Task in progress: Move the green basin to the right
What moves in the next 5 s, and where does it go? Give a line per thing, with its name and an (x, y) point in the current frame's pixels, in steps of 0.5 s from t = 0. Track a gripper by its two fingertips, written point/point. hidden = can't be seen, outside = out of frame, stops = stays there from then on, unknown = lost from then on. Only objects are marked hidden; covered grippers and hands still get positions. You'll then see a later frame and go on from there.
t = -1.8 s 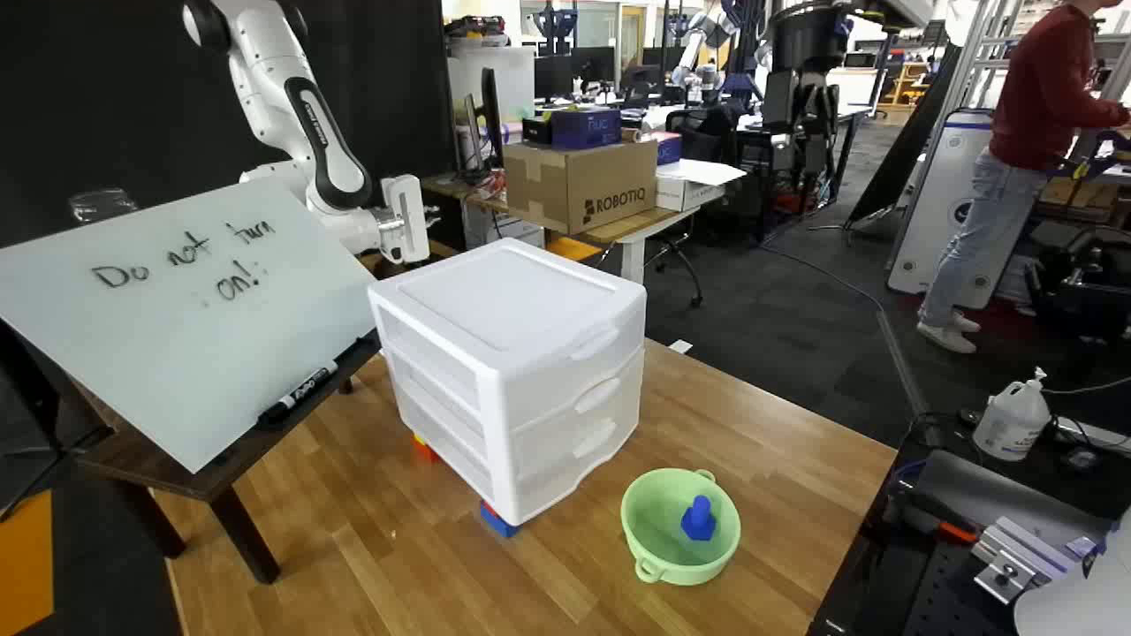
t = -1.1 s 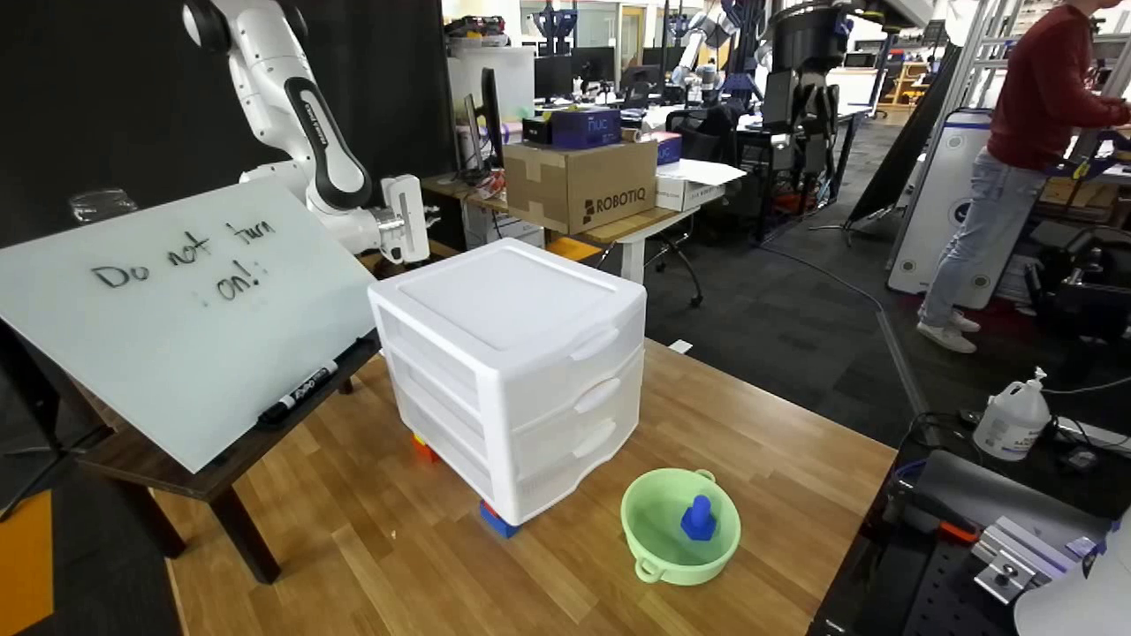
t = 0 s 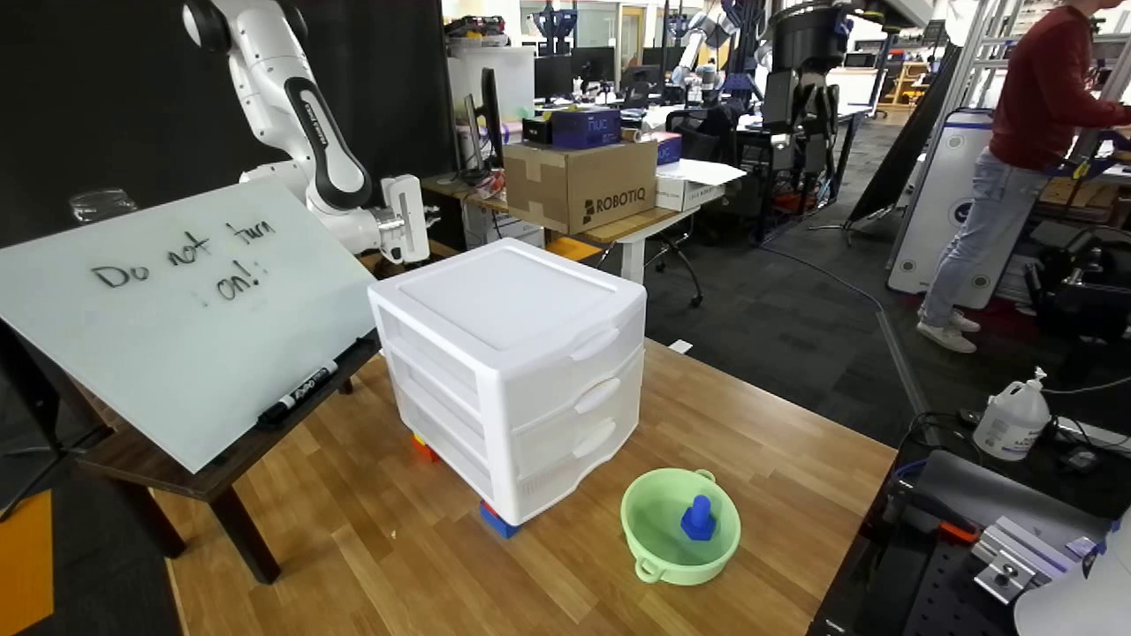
gripper: (813, 171)/(785, 170) (813, 171)/(785, 170) (813, 171)/(785, 170) (812, 171)/(784, 170) (805, 167)/(773, 169) (787, 170)/(751, 175) (787, 170)/(751, 175) (788, 171)/(749, 179) (783, 191)/(745, 201) (786, 189)/(748, 202) (793, 203)/(760, 231)

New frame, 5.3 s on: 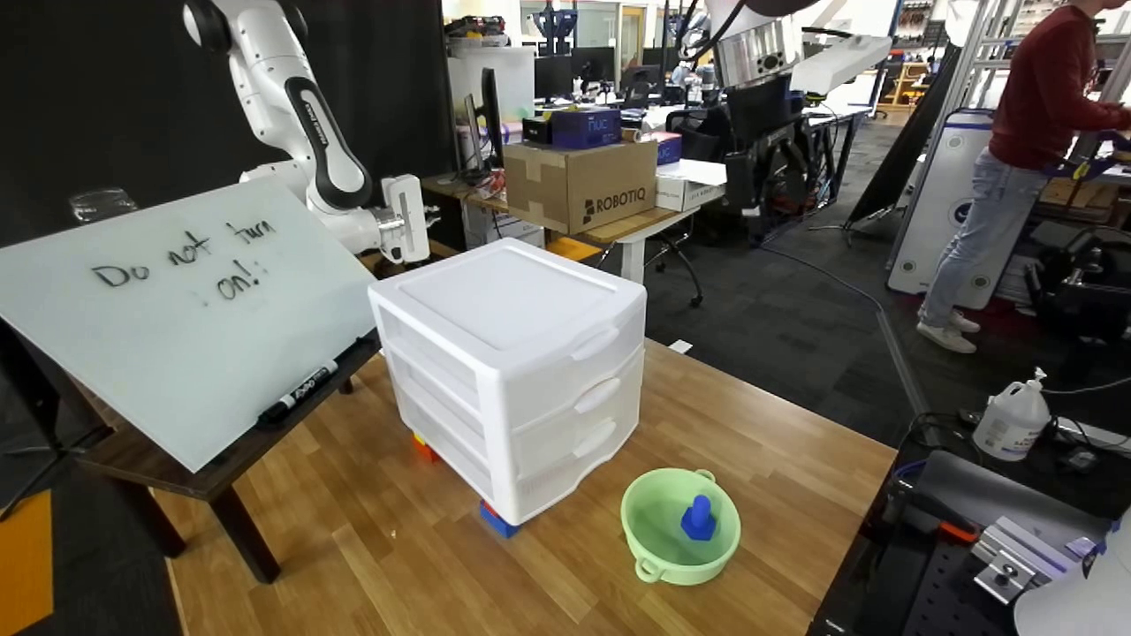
gripper: (794, 203)/(761, 231) (794, 203)/(761, 231) (791, 197)/(757, 224) (773, 206)/(745, 230) (782, 241)/(762, 266) (782, 242)/(762, 266) (762, 250)/(740, 276) (762, 311)/(744, 342) (767, 319)/(750, 351) (763, 328)/(753, 362) (759, 365)/(764, 401)

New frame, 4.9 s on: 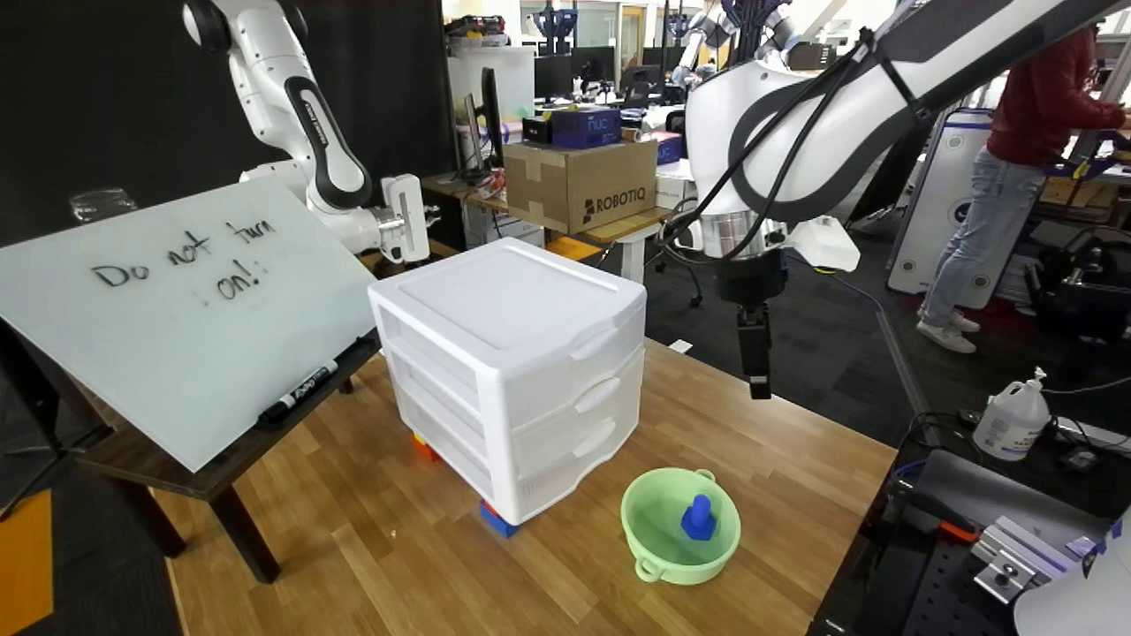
gripper: (758, 358)/(761, 394) (761, 374)/(770, 410) (761, 374)/(770, 410) (724, 372)/(734, 406) (728, 427)/(740, 462) (727, 447)/(740, 482) (727, 446)/(740, 482) (729, 446)/(738, 482) (741, 453)/(741, 492) (741, 455)/(737, 494) (737, 455)/(728, 491)

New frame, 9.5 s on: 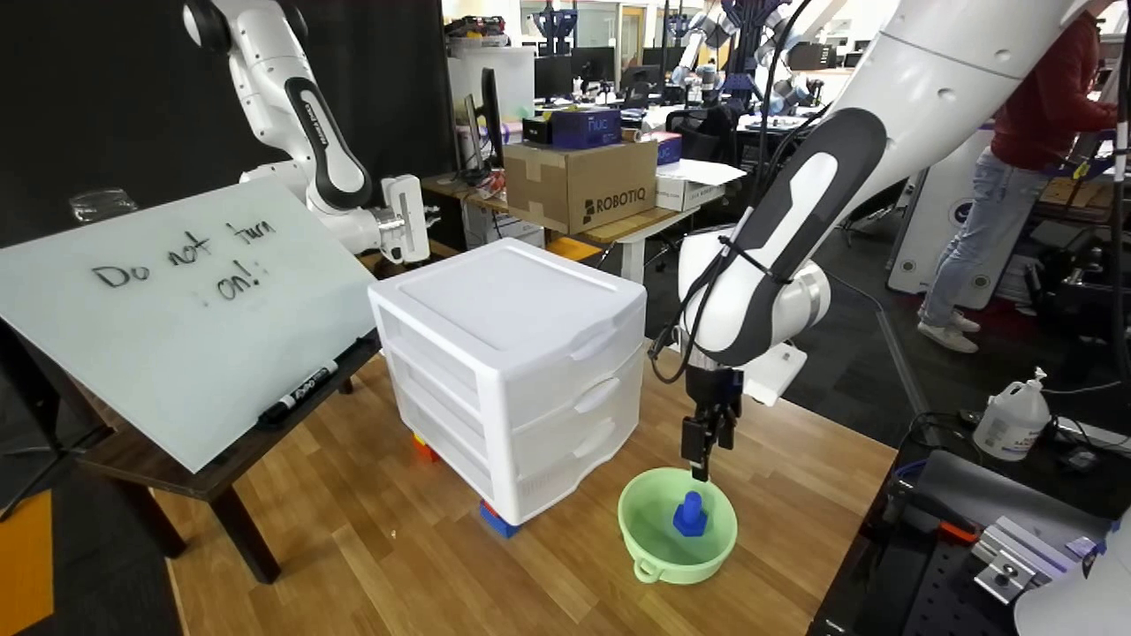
green basin: (677, 525) (676, 522) (674, 520) (673, 518) (675, 523) (687, 525) (711, 506) (734, 487) (743, 467) (745, 447) (746, 434)
blue toy bolt: (689, 516) (688, 514) (687, 512) (685, 511) (686, 516) (700, 518) (722, 501) (745, 484) (755, 467) (757, 449) (757, 440)
gripper: (724, 447)/(702, 477) (720, 459)/(697, 488) (712, 470)/(694, 494) (704, 483)/(696, 494) (705, 489)/(697, 500) (721, 488)/(713, 500) (744, 485)/(735, 497) (769, 462)/(758, 469) (796, 464)/(784, 469) (792, 444)/(779, 447) (796, 439)/(781, 439)

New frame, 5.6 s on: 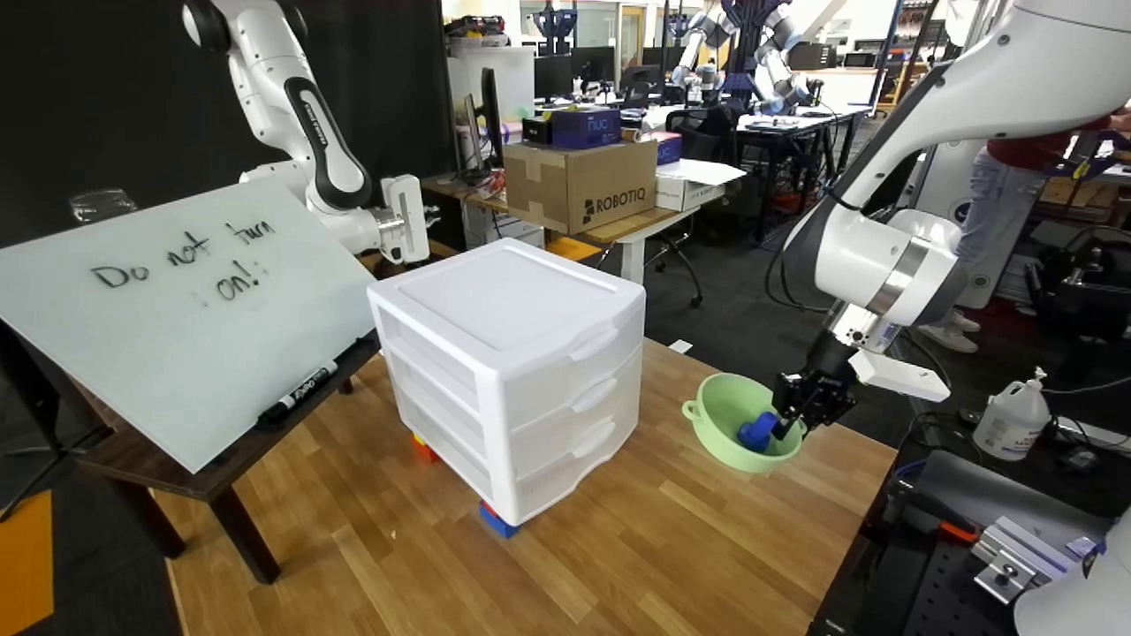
green basin: (746, 422) (740, 426) (739, 426) (742, 429) (758, 446) (775, 463) (778, 473) (761, 473) (745, 472) (738, 474) (735, 477)
blue toy bolt: (756, 433) (751, 437) (753, 440) (756, 441) (772, 458) (789, 476) (790, 486) (766, 487) (743, 487) (731, 489) (723, 492)
gripper: (797, 440)/(782, 437) (788, 445)/(774, 442) (784, 447)/(770, 444) (787, 449)/(773, 446) (828, 483)/(812, 477) (849, 498)/(832, 491) (848, 498)/(816, 482) (838, 495)/(796, 476) (800, 494)/(761, 480) (786, 513)/(749, 508) (778, 547)/(748, 563)

